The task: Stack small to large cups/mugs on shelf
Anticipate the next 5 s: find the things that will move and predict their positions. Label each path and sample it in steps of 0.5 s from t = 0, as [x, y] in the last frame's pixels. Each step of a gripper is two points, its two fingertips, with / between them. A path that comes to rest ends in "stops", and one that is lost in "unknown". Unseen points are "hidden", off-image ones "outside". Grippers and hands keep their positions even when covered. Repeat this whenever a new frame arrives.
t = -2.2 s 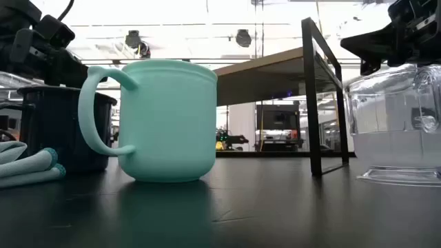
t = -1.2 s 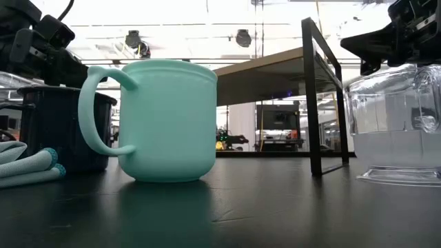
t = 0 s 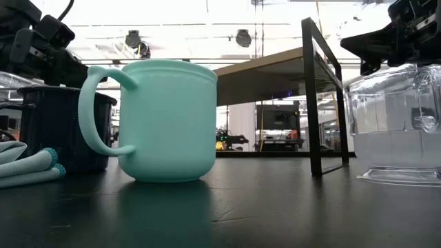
right gripper: [340, 44]/[342, 41] [340, 44]/[342, 41] [340, 44]/[342, 41] [340, 44]/[342, 41] [340, 44]/[342, 41] [340, 44]/[342, 41] [340, 44]/[342, 41] [344, 35]/[345, 31] [346, 28]/[348, 24] outside outside

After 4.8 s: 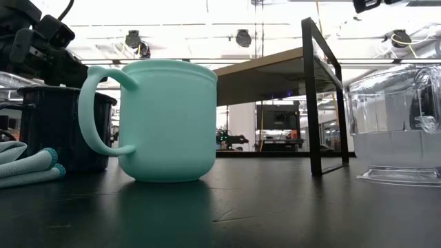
right gripper: outside outside outside outside outside outside [436, 33]/[440, 31] [437, 26]/[440, 28] [431, 45]/[438, 46] [426, 65]/[435, 65] [420, 84]/[433, 84]

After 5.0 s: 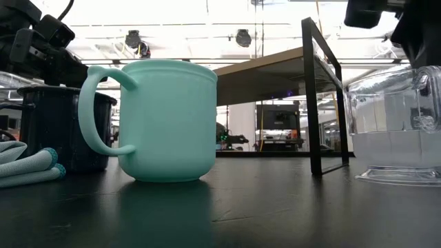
clear plastic cup: [400, 124] [387, 111] [385, 96] [367, 0] [355, 0] hidden hidden [299, 3] [292, 11] [294, 17] [291, 27]
right gripper: [420, 84]/[433, 84] [416, 84]/[428, 86] [423, 61]/[435, 62] outside outside outside outside outside outside outside [302, 28]/[310, 25]

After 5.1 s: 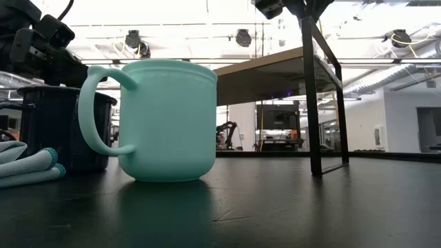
clear plastic cup: [290, 29] [289, 30] [285, 32] [283, 34] stops
right gripper: [302, 28]/[310, 25] [301, 27]/[309, 25] [298, 29]/[306, 27] [295, 29]/[302, 27] [296, 33]/[303, 30] [296, 33]/[303, 30] [295, 34]/[304, 30] [293, 35]/[306, 28] [290, 37]/[309, 26] [291, 20]/[309, 13] [291, 3]/[309, 0]

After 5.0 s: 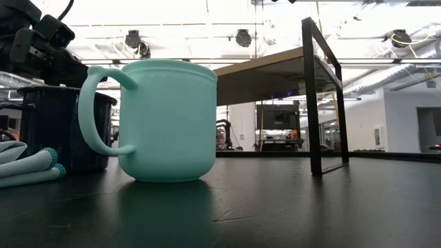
left gripper: [106, 78]/[103, 75] [106, 78]/[103, 75] [106, 78]/[103, 75] [106, 78]/[103, 75] [106, 78]/[103, 75] [106, 78]/[103, 75] [106, 78]/[103, 75] [106, 78]/[103, 75] [106, 78]/[103, 75] [108, 67]/[106, 64] [110, 50]/[109, 47]
right gripper: [291, 3]/[309, 0] outside outside outside outside outside [390, 3]/[396, 1] [394, 23]/[399, 21] [389, 35]/[394, 33] [389, 46]/[393, 45] [389, 56]/[393, 54]

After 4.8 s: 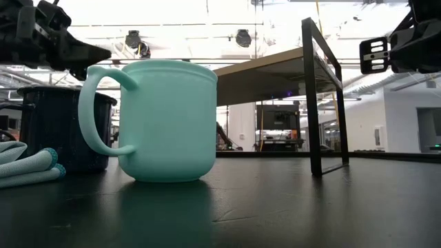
left gripper: [110, 55]/[109, 52] [110, 43]/[108, 40] [106, 43]/[105, 40] [106, 38]/[104, 35] [115, 33]/[113, 29] [134, 16]/[132, 13] outside outside outside outside outside

